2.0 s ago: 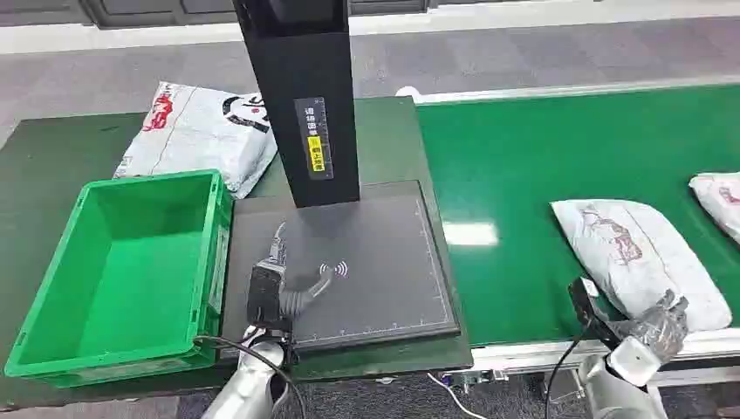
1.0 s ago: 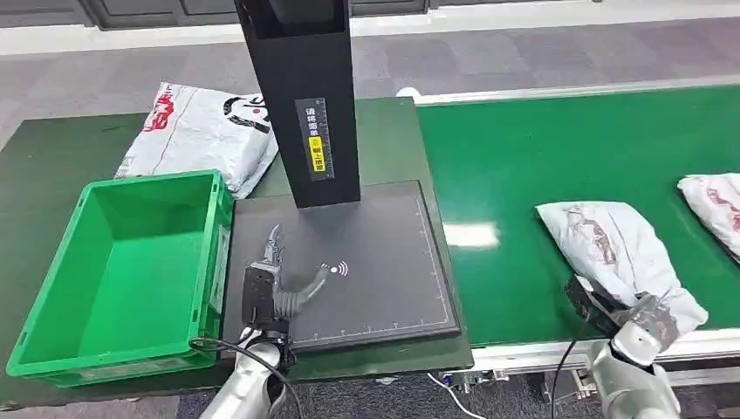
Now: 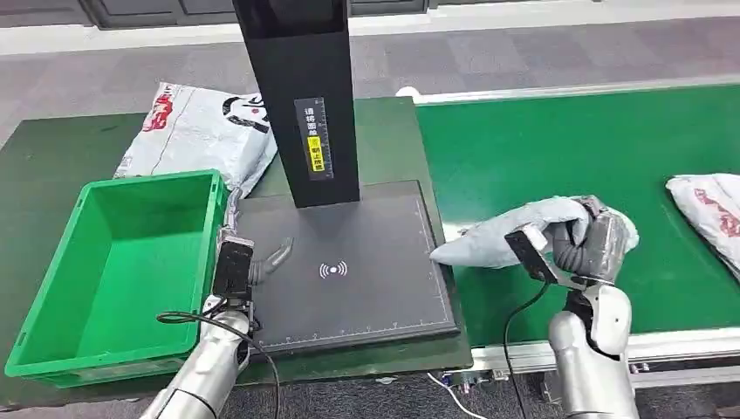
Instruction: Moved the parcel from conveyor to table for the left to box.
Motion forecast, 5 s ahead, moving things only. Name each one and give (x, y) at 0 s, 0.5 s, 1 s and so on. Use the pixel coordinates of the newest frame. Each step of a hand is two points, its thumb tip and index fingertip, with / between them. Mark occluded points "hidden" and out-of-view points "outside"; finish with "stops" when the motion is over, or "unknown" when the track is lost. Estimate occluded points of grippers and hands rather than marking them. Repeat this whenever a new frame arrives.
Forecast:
white parcel with red print: (543, 233) (459, 222) (374, 222) (342, 233) (342, 233) (331, 235) (363, 226) (374, 219) (381, 231) (392, 252) (403, 272)
long white parcel with red print: (725, 229) (718, 232) (714, 234) (709, 237) (704, 238) (700, 240) (693, 240) (687, 240) (682, 241) (677, 242) (672, 243)
left robot hand: (290, 238)/(238, 188) (299, 226)/(247, 175) (308, 213)/(256, 165) (304, 214)/(250, 169) (303, 216)/(249, 170) (293, 222)/(237, 169) (286, 218)/(230, 170) (290, 215)/(233, 165) (321, 244)/(279, 179) (352, 303)/(336, 226) (383, 361)/(394, 272)
right robot hand: (557, 227)/(579, 200) (441, 216)/(456, 186) (343, 222)/(349, 186) (289, 252)/(293, 207) (289, 255)/(290, 207) (284, 275)/(293, 196) (383, 219)/(429, 122) (410, 208)/(464, 122) (431, 226)/(488, 153) (430, 227)/(489, 161) (429, 229)/(490, 170)

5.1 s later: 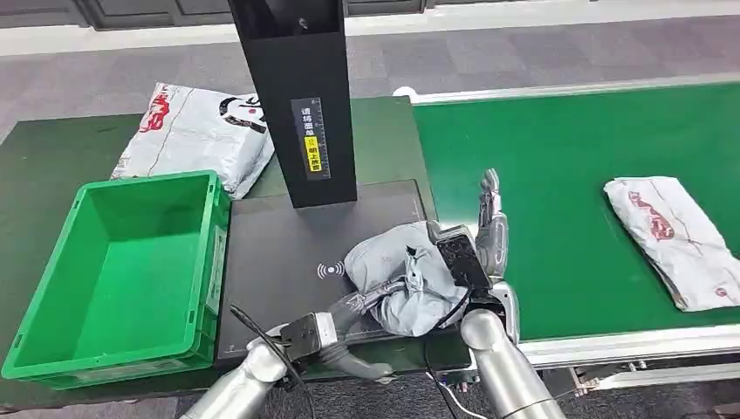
white parcel with red print: (405, 277) (386, 250) (367, 221) (294, 170) (190, 125) (91, 125) (73, 159) (91, 172) (127, 203) (155, 244) (153, 247)
long white parcel with red print: (671, 243) (666, 244) (660, 244) (655, 245) (651, 245) (645, 245) (640, 245) (634, 246) (626, 247) (620, 248) (614, 248)
white parcel with faded red logo: hidden hidden hidden hidden hidden hidden hidden hidden (737, 178) (737, 189) (735, 197)
left robot hand: (390, 373)/(406, 281) (368, 301)/(369, 243) (344, 224)/(330, 202) (263, 154)/(240, 137) (148, 102)/(117, 78) (40, 87)/(7, 72) (49, 127)/(20, 105) (76, 130)/(38, 100) (124, 123)/(60, 74) (151, 108)/(58, 46) (269, 177)/(221, 113)
right robot hand: (429, 229)/(490, 171) (426, 222)/(490, 164) (423, 214)/(489, 157) (419, 227)/(486, 170) (422, 245)/(488, 190) (435, 260)/(499, 208) (443, 264)/(508, 212) (447, 266)/(512, 214) (454, 268)/(520, 216) (460, 270)/(528, 219) (478, 255)/(548, 208)

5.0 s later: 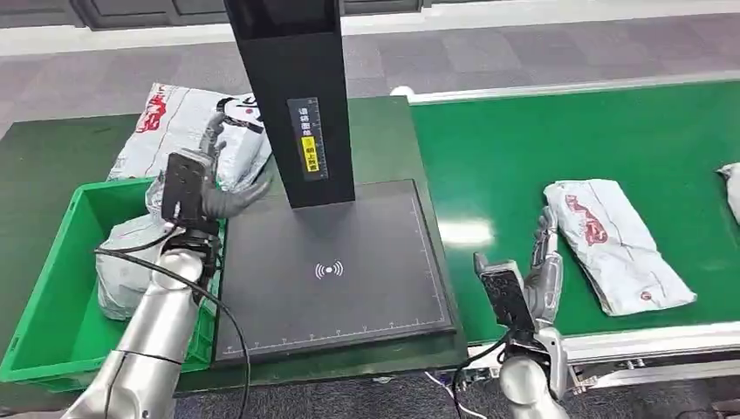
long white parcel with red print: (614, 248) (609, 248) (604, 248) (600, 249) (595, 251) (552, 233) (500, 209) (448, 196) (396, 221) (345, 245) (348, 259)
white parcel with faded red logo: (735, 197) (734, 202) (733, 207) (732, 213) (732, 219) (731, 223) (730, 226) (728, 230) (725, 231) (723, 233) (719, 235)
left robot hand: (269, 177)/(221, 113) (323, 224)/(282, 170) (335, 242)/(297, 190) (333, 253)/(294, 201) (328, 259)/(289, 207) (318, 258)/(276, 208) (306, 256)/(262, 208) (298, 252)/(250, 206) (300, 245)/(254, 199) (303, 237)/(258, 192) (292, 231)/(238, 189)
right robot hand: (478, 255)/(548, 208) (508, 245)/(568, 212) (549, 263)/(616, 235) (574, 287)/(640, 262) (587, 293)/(635, 278) (558, 278)/(593, 262) (518, 259)/(544, 238) (474, 251)/(492, 225) (414, 287)/(428, 259) (354, 323)/(363, 293) (350, 318)/(368, 263)

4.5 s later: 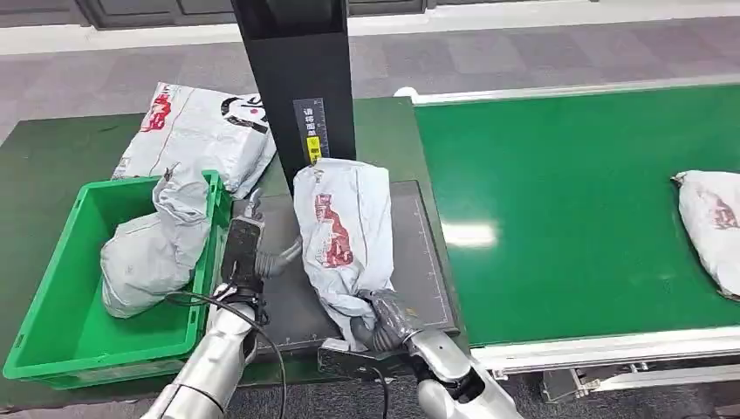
long white parcel with red print: (345, 245) (348, 259) (352, 272) (355, 278) (356, 278) (358, 281) (334, 249) (294, 191) (160, 148) (92, 197) (85, 267)
white parcel with faded red logo: (723, 233) (719, 235) (716, 237) (712, 238) (707, 239) (702, 240) (697, 242) (693, 243) (686, 243) (681, 244) (675, 245)
left robot hand: (303, 237)/(258, 192) (292, 231)/(238, 189) (281, 224)/(218, 186) (309, 239)/(258, 189) (349, 272)/(322, 207) (368, 295)/(364, 250) (352, 263)/(348, 238) (319, 199)/(299, 178) (197, 155)/(176, 138) (129, 183)/(105, 166) (140, 240)/(108, 221)
right robot hand: (354, 323)/(363, 293) (350, 318)/(368, 263) (347, 312)/(373, 234) (377, 271)/(416, 192) (415, 236)/(457, 173) (432, 230)/(471, 178) (439, 236)/(476, 186) (443, 244)/(482, 197) (439, 257)/(479, 206) (441, 258)/(480, 207) (443, 262)/(483, 213)

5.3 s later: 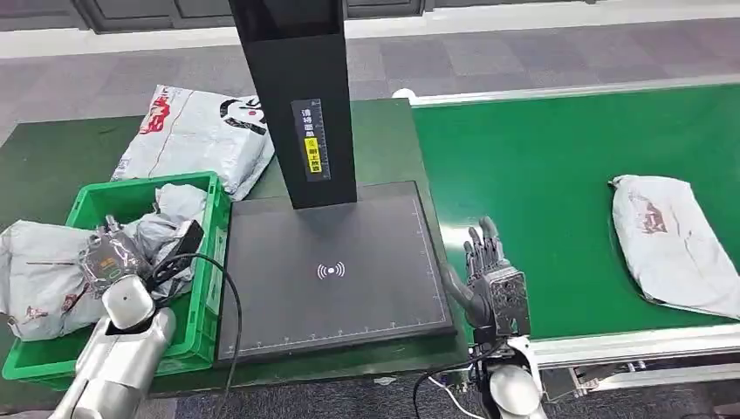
white parcel with faded red logo: (672, 247) (667, 247) (661, 247) (656, 248) (651, 249) (644, 249) (638, 249) (632, 250) (626, 250) (618, 248) (605, 230)
left robot hand: (147, 240)/(112, 216) (172, 197)/(92, 142) (224, 206)/(174, 157) (309, 233)/(277, 190) (346, 263)/(319, 204) (346, 262)/(320, 204) (339, 267)/(311, 210) (331, 273)/(303, 215) (326, 277)/(295, 219) (324, 276)/(293, 218) (314, 274)/(280, 217)
right robot hand: (446, 266)/(487, 218) (454, 265)/(496, 216) (457, 256)/(503, 208) (471, 237)/(526, 192) (528, 250)/(593, 196) (587, 257)/(654, 223) (594, 268)/(658, 237) (601, 279)/(662, 250) (602, 285)/(652, 265) (599, 282)/(632, 274) (595, 259)/(623, 249)

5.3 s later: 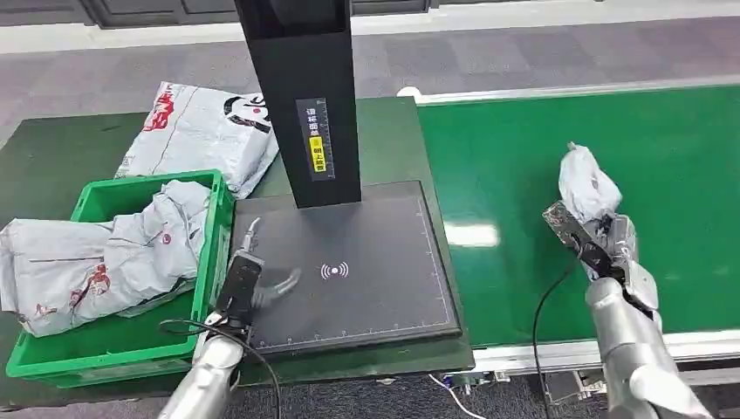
white parcel with faded red logo: (593, 206) (428, 189) (382, 218) (321, 270) (321, 276) (325, 282) (329, 286) (329, 280) (321, 258) (314, 236) (299, 211)
left robot hand: (298, 271)/(259, 218) (280, 256)/(230, 209) (279, 245)/(232, 198) (288, 225)/(235, 181) (289, 222)/(241, 175) (308, 249)/(276, 196) (331, 284)/(320, 225) (340, 291)/(338, 234) (327, 256)/(319, 214) (315, 220)/(299, 194) (294, 186)/(274, 171)
right robot hand: (590, 230)/(613, 215) (465, 227)/(480, 205) (402, 259)/(410, 233) (348, 315)/(357, 293) (342, 327)/(340, 278) (374, 303)/(379, 250) (416, 270)/(433, 218) (440, 252)/(464, 200) (437, 255)/(461, 203) stops

